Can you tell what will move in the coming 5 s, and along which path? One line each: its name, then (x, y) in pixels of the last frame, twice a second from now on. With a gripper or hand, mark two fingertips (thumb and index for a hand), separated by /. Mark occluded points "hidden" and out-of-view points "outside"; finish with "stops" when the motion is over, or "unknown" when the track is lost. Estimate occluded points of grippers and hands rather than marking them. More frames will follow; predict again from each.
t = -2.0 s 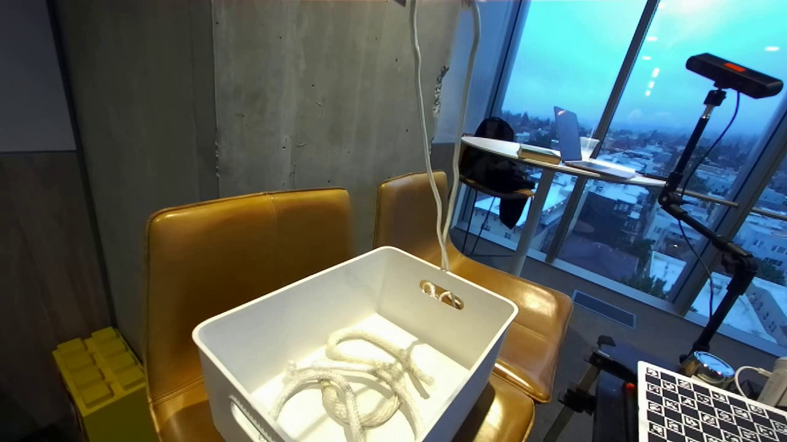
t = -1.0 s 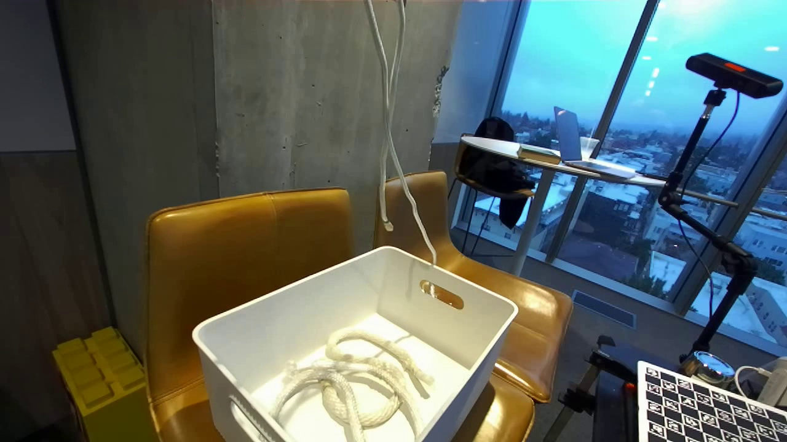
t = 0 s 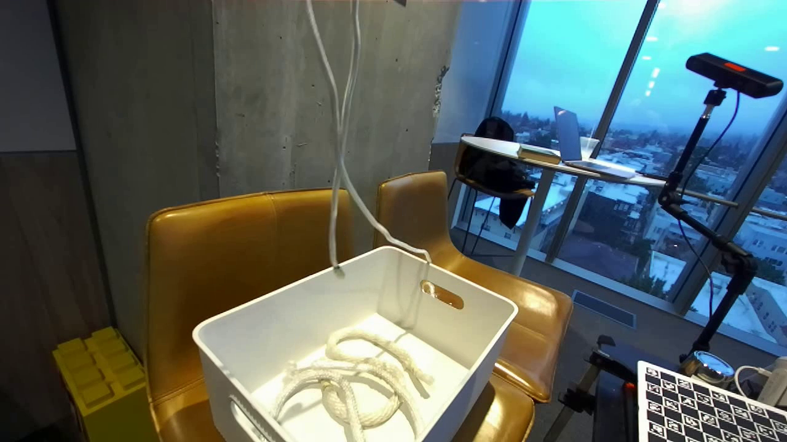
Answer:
long thin white cord: (348, 166) (335, 216) (333, 290) (345, 371) (349, 381) (349, 381) (349, 381) (349, 381) (349, 380) (349, 369) (344, 350)
gripper: outside outside (317, 157)/(316, 158) (386, 247)/(385, 265) (426, 215)/(434, 242) (430, 233)/(451, 260) (420, 259)/(449, 284) (418, 274)/(443, 295) (424, 281)/(431, 287) (416, 265)/(417, 266) (379, 201)/(380, 202)

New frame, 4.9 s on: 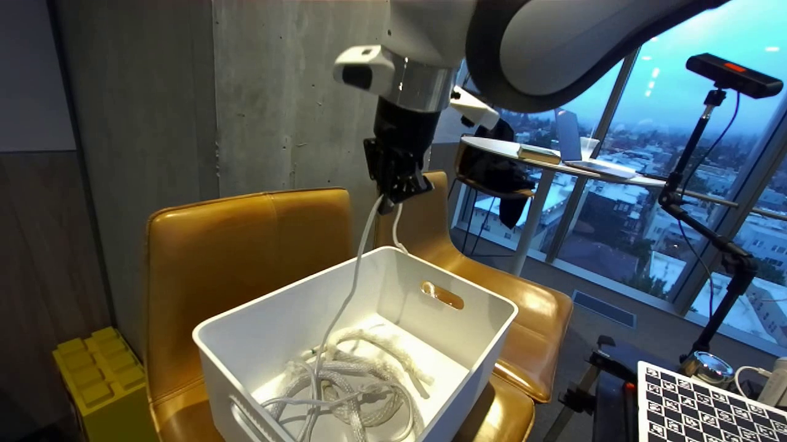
long thin white cord: (343, 349) (350, 360) (356, 376) (358, 387) stops
human hand: outside outside outside outside (775, 256)/(761, 267) (774, 266)/(756, 280) (773, 266)/(752, 285) (767, 271)/(746, 292) (760, 279)/(739, 300) stops
gripper: (384, 209)/(385, 210) (393, 218)/(395, 220) (425, 249)/(443, 270) (461, 219)/(483, 246) (473, 215)/(486, 239) (451, 238)/(463, 263) (438, 257)/(451, 283) (436, 263)/(448, 288) (431, 270)/(442, 294) (425, 283)/(434, 302) (426, 293)/(429, 299)

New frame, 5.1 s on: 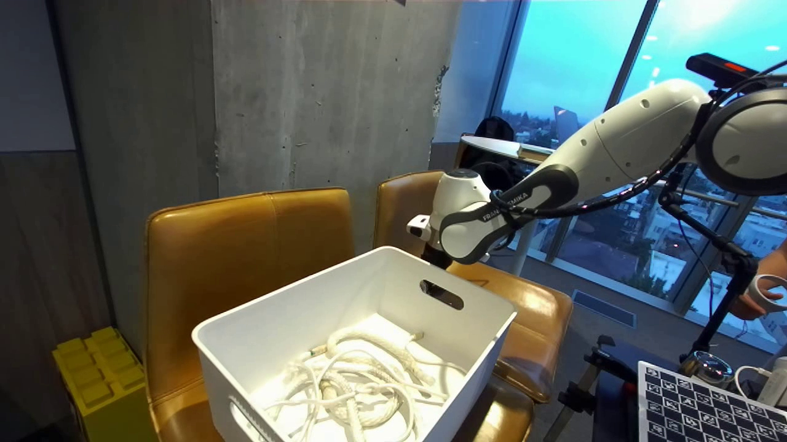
short knotted white rope: (429, 291) (429, 289) (429, 286) (419, 244) (398, 185) (385, 255) (371, 325) (364, 352) stops
human hand: (759, 282)/(738, 304) outside outside outside outside outside outside (783, 244)/(773, 255) (773, 251)/(758, 262) (766, 259)/(747, 274) (764, 266)/(743, 286)
gripper: (426, 294)/(428, 298) (428, 294)/(428, 294) (430, 272)/(430, 273) (420, 225)/(420, 225) (402, 158)/(402, 159) (417, 137)/(417, 137) (425, 203)/(430, 213) (434, 195)/(451, 225) (469, 206)/(484, 233) (460, 234)/(472, 257) (442, 270)/(459, 291)

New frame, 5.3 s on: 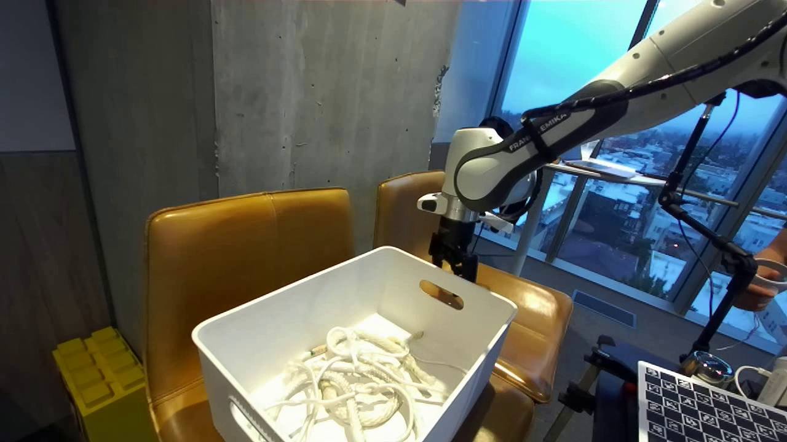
white rope loop: hidden hidden hidden hidden hidden hidden (450, 262) (439, 198) (419, 163) (380, 329) (389, 345)
human hand: (762, 269)/(742, 292) (764, 276)/(740, 299) (764, 287)/(743, 310) (775, 293)/(756, 316) (784, 289)/(775, 305) outside outside outside outside outside outside
gripper: (437, 276)/(457, 295) (430, 290)/(452, 307) (419, 305)/(443, 323) (425, 313)/(440, 324) (440, 325)/(441, 326) (453, 306)/(453, 306) (448, 243)/(448, 243) (436, 159)/(436, 159) (426, 106)/(426, 106) (407, 152)/(418, 165) (410, 166)/(439, 195)

